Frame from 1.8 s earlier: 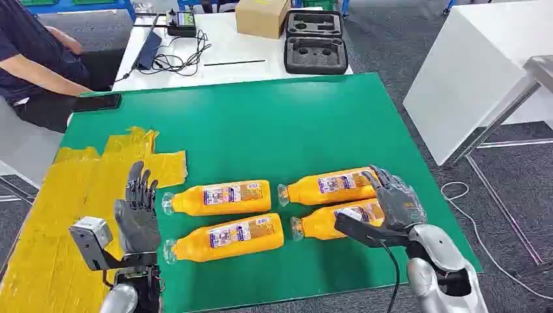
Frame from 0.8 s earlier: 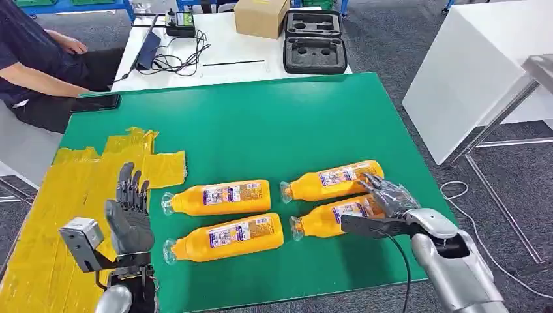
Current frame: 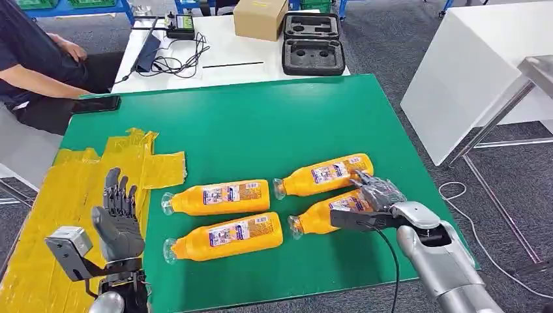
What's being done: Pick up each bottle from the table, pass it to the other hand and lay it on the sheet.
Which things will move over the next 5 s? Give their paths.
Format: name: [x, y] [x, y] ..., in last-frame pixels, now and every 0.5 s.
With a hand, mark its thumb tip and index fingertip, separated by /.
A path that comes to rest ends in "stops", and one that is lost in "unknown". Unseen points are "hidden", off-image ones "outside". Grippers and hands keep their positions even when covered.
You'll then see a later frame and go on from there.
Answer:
orange detergent bottle: [343, 214] [345, 222] [348, 226] [353, 210] [346, 190] [296, 148] [245, 107] [191, 136] [137, 164] [123, 175] [118, 182]
left robot hand: [97, 208]/[114, 169] [92, 208]/[110, 170] [91, 210]/[107, 171] [103, 216]/[114, 176] [120, 217]/[123, 175] [158, 199]/[145, 154] [196, 181]/[167, 133] [191, 179]/[162, 132] [186, 177]/[157, 131] [181, 180]/[155, 140] [176, 185]/[154, 153]
right robot hand: [359, 221]/[351, 179] [363, 233]/[357, 193] [369, 240]/[363, 202] [375, 232]/[371, 192] [371, 218]/[368, 176] [325, 183]/[324, 139] [278, 149]/[280, 102] [235, 171]/[231, 122] [192, 193]/[183, 143] [181, 202]/[170, 152] [179, 209]/[166, 157]
human hand (person's right) on the left: [102, 93]/[111, 99] [111, 87]/[113, 96] [116, 83]/[114, 94] [111, 86]/[112, 94] [107, 88]/[111, 95] [106, 88]/[110, 95] [105, 87]/[110, 95] [103, 89]/[109, 96] stops

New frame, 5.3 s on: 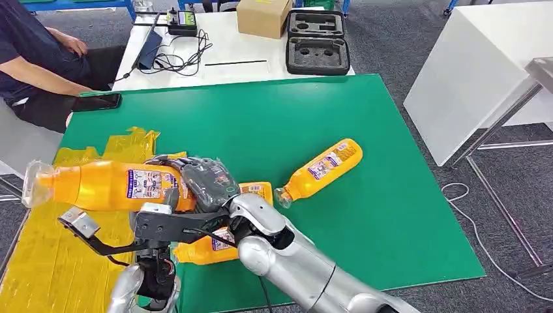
orange detergent bottle: [116, 186] [100, 184] [97, 185] [91, 176] [97, 184] [104, 192] [113, 197] [131, 189] [126, 197] [127, 201] [78, 176]
left robot hand: [173, 188]/[154, 160] [145, 179]/[126, 156] [143, 180]/[124, 157] [143, 170]/[105, 152] [135, 185]/[107, 161] [127, 199]/[109, 171] [124, 210]/[113, 176] [138, 208]/[126, 163] [62, 172]/[21, 156] [33, 168]/[0, 156] [35, 161]/[2, 146]
right robot hand: [177, 213]/[164, 161] [186, 210]/[171, 145] [207, 166]/[221, 108] [232, 153]/[244, 99] [233, 157]/[242, 104] [234, 161]/[240, 109] [232, 167]/[236, 116] [222, 180]/[222, 132] [207, 221]/[205, 172] [212, 259]/[213, 220] [240, 264]/[236, 222]
human hand (person's right) on the left: [100, 91]/[108, 97] [98, 91]/[107, 97] [93, 93]/[100, 100] [88, 93]/[95, 100] [88, 93]/[95, 100] [88, 93]/[95, 100] [92, 90]/[98, 98] [109, 80]/[114, 87] [86, 79]/[92, 87] [115, 176]/[96, 190] [55, 158]/[43, 173]

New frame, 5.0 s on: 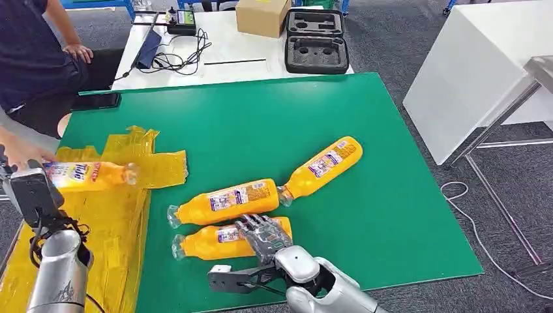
orange detergent bottle: [78, 176] [81, 103] [126, 63] stops
orange detergent bottle: [235, 240] [240, 241] [240, 246] [238, 237] [230, 192] [244, 145] [240, 128] [209, 134] [148, 153] [124, 172] [116, 185]
left robot hand: [35, 161]/[2, 146] [34, 160]/[3, 146] [33, 165]/[3, 151] [33, 170]/[7, 157] [40, 183]/[29, 170] [73, 194]/[56, 173] [121, 197]/[102, 161] [159, 190]/[139, 147] [157, 175]/[127, 143] [154, 176]/[129, 133] [146, 184]/[124, 153]
right robot hand: [240, 264]/[236, 222] [248, 265]/[244, 223] [254, 265]/[251, 224] [256, 257]/[254, 218] [259, 220]/[256, 182] [266, 189]/[274, 142] [257, 179]/[270, 129] [233, 180]/[242, 133] [191, 189]/[189, 144] [178, 208]/[167, 156] [171, 217]/[159, 166]
human hand (person's right) on the left: [55, 158]/[43, 173] [65, 98]/[77, 125] [117, 74]/[127, 83] [92, 58]/[92, 49] [93, 85]/[100, 89] [93, 90]/[101, 97] [93, 90]/[102, 97] [93, 90]/[102, 97] [93, 90]/[102, 97] [94, 90]/[103, 96] [96, 89]/[106, 92]

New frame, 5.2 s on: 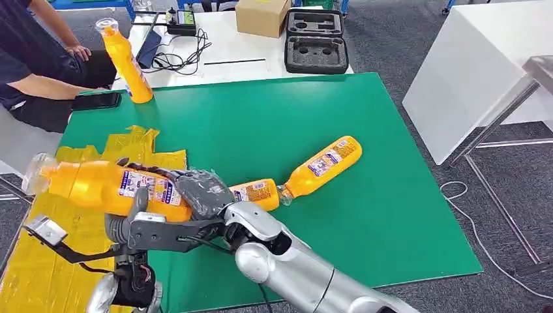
orange detergent bottle: [112, 190] [93, 192] [73, 193] [54, 195] [78, 195] [117, 202] [133, 195] [147, 156] [147, 153] [117, 143] [94, 122]
orange detergent bottle: [226, 202] [226, 202] [226, 202] [226, 202] [226, 202] [226, 202] [226, 202] [226, 202] [226, 202] [234, 193] [240, 184]
left robot hand: [143, 187]/[122, 161] [126, 186]/[93, 166] [109, 186]/[64, 172] [92, 185]/[35, 177] [105, 204]/[91, 165] [135, 212]/[126, 175] [142, 212]/[130, 177] [143, 227]/[124, 181] [57, 201]/[24, 188] [46, 198]/[20, 187] [38, 195]/[17, 185]
right robot hand: [168, 221]/[156, 169] [170, 218]/[158, 165] [171, 214]/[161, 161] [173, 210]/[163, 156] [164, 202]/[166, 150] [157, 206]/[157, 152] [154, 207]/[154, 154] [157, 206]/[156, 158] [206, 201]/[207, 162] [233, 210]/[233, 175] [256, 217]/[254, 185]
human hand (person's right) on the left: [97, 88]/[107, 91] [99, 87]/[109, 89] [100, 86]/[111, 88] [102, 85]/[112, 86] [98, 87]/[109, 89] [98, 87]/[108, 89] [97, 87]/[107, 89] [98, 64]/[103, 72] [79, 75]/[86, 84] [70, 96]/[76, 117] [75, 110]/[83, 135]

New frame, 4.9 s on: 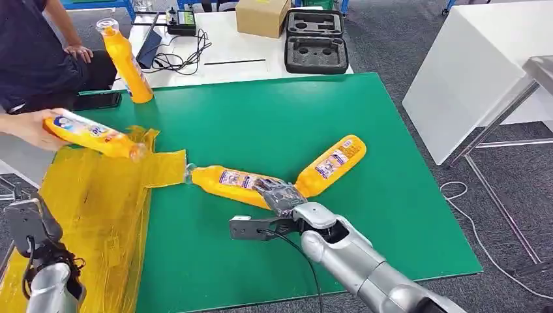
orange detergent bottle: [93, 136] [103, 80] [120, 82] stops
left robot hand: [38, 195]/[17, 185] [39, 195]/[18, 186] [41, 194]/[22, 184] [48, 193]/[32, 180] [61, 187]/[47, 174] [82, 169]/[70, 156] [108, 147]/[97, 133] [104, 145]/[91, 130] [90, 142]/[74, 127] [93, 138]/[77, 122] [95, 133]/[80, 116]
right robot hand: [256, 217]/[254, 185] [257, 216]/[256, 185] [255, 199]/[261, 165] [253, 164]/[274, 120] [265, 157]/[284, 106] [269, 169]/[287, 121] [274, 184]/[291, 141] [273, 181]/[290, 139] [263, 178]/[280, 134] [261, 187]/[276, 145] [259, 197]/[273, 155]
human hand (person's right) on the left: [62, 112]/[69, 143] [113, 102]/[128, 115] [100, 108]/[110, 129] [69, 114]/[66, 133] [61, 119]/[56, 140] [40, 131]/[38, 150] [60, 125]/[54, 140] [58, 123]/[52, 142] [43, 133]/[40, 145] [54, 125]/[48, 141] [64, 118]/[57, 137]

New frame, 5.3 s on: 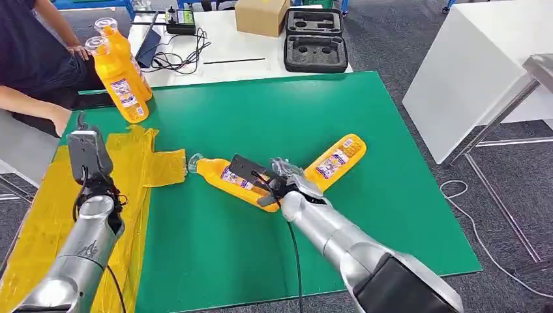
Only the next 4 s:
orange detergent bottle: [240, 183] [240, 183] [242, 178] [245, 167] [231, 123] [203, 103] [169, 105] [152, 128] [138, 142]
left robot hand: [97, 130]/[81, 113] [104, 129]/[90, 113] [109, 128]/[95, 113] [109, 129]/[94, 113] [105, 142]/[93, 124] [114, 145]/[106, 127] [132, 140]/[128, 125] [136, 139]/[123, 121] [139, 142]/[133, 119]
right robot hand: [258, 202]/[271, 162] [264, 207]/[275, 171] [269, 206]/[278, 173] [272, 197]/[283, 164] [263, 166]/[273, 125] [244, 153]/[252, 108] [220, 156]/[226, 109] [208, 170]/[213, 128] [198, 183]/[201, 141]
human hand (person's right) on the left: [71, 113]/[62, 135] [71, 113]/[62, 136] [71, 113]/[62, 136] [70, 115]/[61, 136] [71, 108]/[63, 131] [71, 107]/[64, 130] [71, 112]/[63, 133] [78, 106]/[79, 120] [81, 100]/[85, 110]

